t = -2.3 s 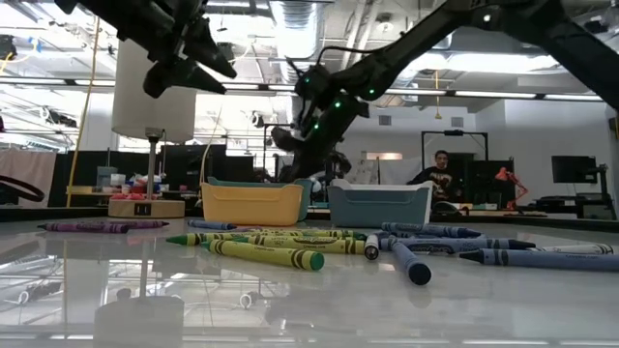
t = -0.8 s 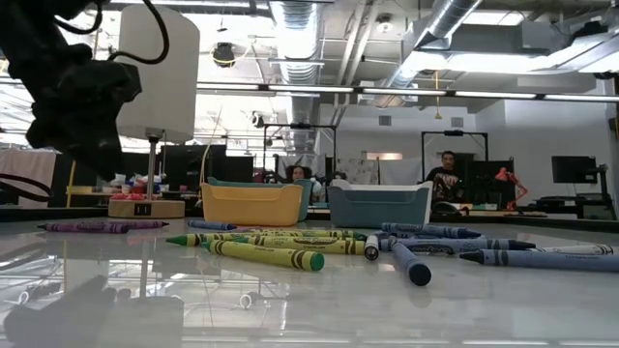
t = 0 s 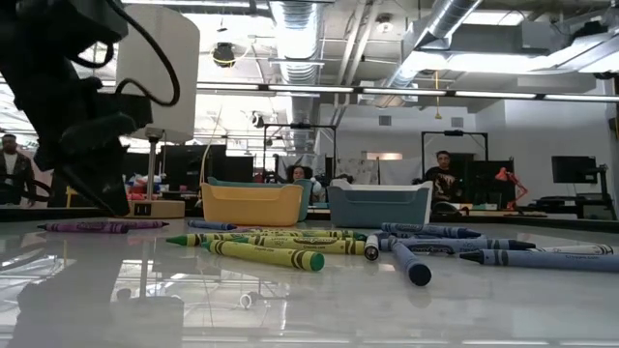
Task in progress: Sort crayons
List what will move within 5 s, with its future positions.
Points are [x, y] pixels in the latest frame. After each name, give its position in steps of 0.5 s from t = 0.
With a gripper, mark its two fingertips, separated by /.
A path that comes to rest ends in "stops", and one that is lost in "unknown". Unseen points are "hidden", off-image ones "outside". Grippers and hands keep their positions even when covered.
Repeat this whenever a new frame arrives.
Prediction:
purple crayon: [84, 228] [82, 229] [46, 245] [2, 285] hidden hidden hidden hidden hidden hidden hidden
purple crayon: [101, 225] [101, 225] [100, 225] [112, 222] [119, 220] [125, 218] [128, 218] stops
purple crayon: [132, 224] [132, 226] [171, 232] [179, 233] stops
robot's left gripper: [116, 215]/[125, 214] [103, 239]/[109, 240] [132, 203]/[132, 203] [133, 176]/[133, 172] [114, 164]/[112, 154] outside outside outside outside stops

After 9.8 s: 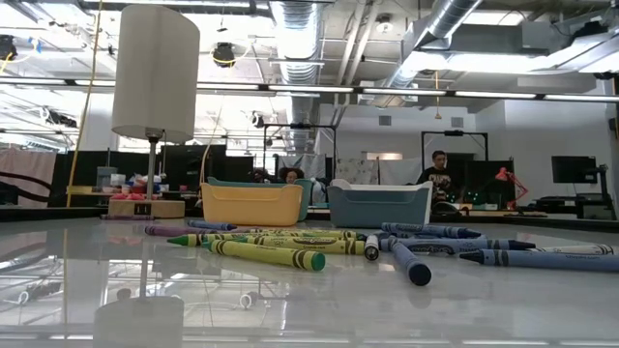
purple crayon: hidden hidden hidden hidden hidden [268, 6] [272, 9] [278, 12] [283, 38] [288, 100] [292, 162]
robot's left gripper: outside outside outside outside [245, 2]/[245, 1] [267, 11]/[267, 10] [270, 14]/[270, 13] [271, 24]/[272, 18] [240, 55]/[247, 40] [231, 62]/[238, 48] [229, 64]/[237, 49]
robot's right gripper: outside outside outside outside outside/[261, 14] outside/[272, 9] outside/[273, 5] [273, 2]/[273, 2] [291, 33]/[291, 33] [284, 111]/[284, 111] [288, 163]/[288, 163]

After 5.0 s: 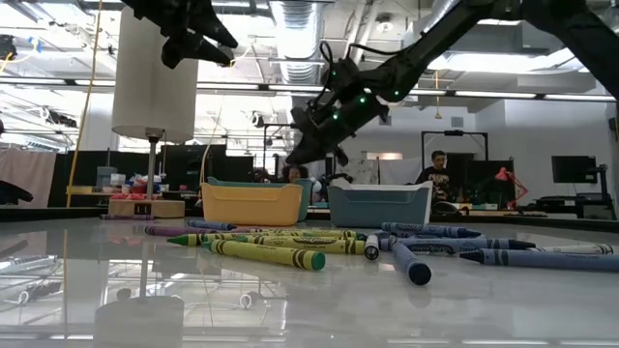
purple crayon: [292, 162] [291, 167] [284, 165] [275, 184] hidden hidden hidden hidden hidden hidden hidden
robot's left gripper: [229, 64]/[237, 49] [229, 64]/[236, 50] [228, 66]/[235, 52] [227, 68]/[234, 54] [201, 95]/[211, 84] [169, 166]/[180, 167] [148, 188]/[156, 196] [136, 183]/[144, 190] [131, 198]/[131, 198] [130, 197]/[130, 197] [137, 199]/[137, 199]
robot's right gripper: [288, 163]/[288, 163] [295, 165]/[295, 165] [276, 165]/[276, 165] [276, 191]/[277, 191] [273, 181]/[278, 183] [302, 55]/[306, 60] [331, 25]/[334, 30] [326, 20]/[330, 25] [322, 14]/[325, 20] [326, 18]/[329, 24] [327, 19]/[330, 25]

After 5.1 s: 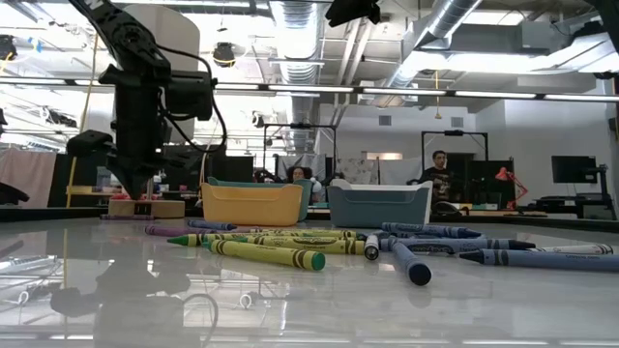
purple crayon: [130, 217] [71, 221] [13, 224] hidden hidden hidden hidden hidden hidden hidden [227, 42]
robot's left gripper: [137, 200]/[137, 200] [121, 221]/[121, 221] [159, 200]/[159, 200] [109, 189]/[103, 185] [12, 197]/outside outside outside outside outside [137, 152]/[137, 151] [232, 7]/[233, 6]
robot's right gripper: [327, 19]/[330, 25] [327, 19]/[330, 25] [325, 17]/[328, 23] [324, 15]/[326, 21] [325, 18]/[328, 24] [322, 36]/[325, 41] [321, 35]/[323, 40] [320, 34]/[323, 40] [320, 29]/[323, 34] [324, 11]/[326, 17] outside

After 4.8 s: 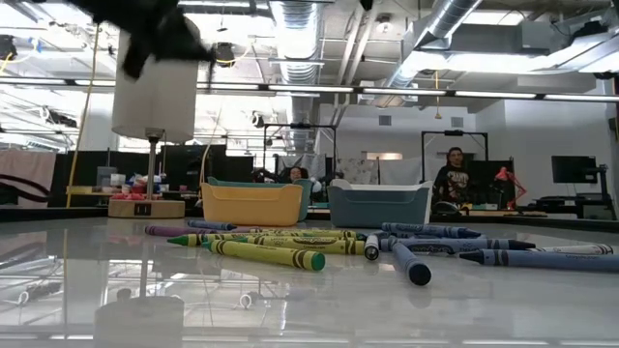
purple crayon: [211, 67] [251, 6] hidden hidden hidden hidden [298, 10] [292, 63] [272, 153] hidden hidden
robot's left gripper: [215, 60]/[216, 59] outside outside outside outside outside [277, 1]/outside [247, 64]/[259, 54] [237, 77]/[248, 70] [234, 80]/[245, 73] [229, 86]/[240, 80]
robot's right gripper: outside outside outside outside outside outside outside [286, 61]/[286, 61] [265, 155]/[265, 155] [268, 192]/[269, 192] [269, 190]/[273, 192]

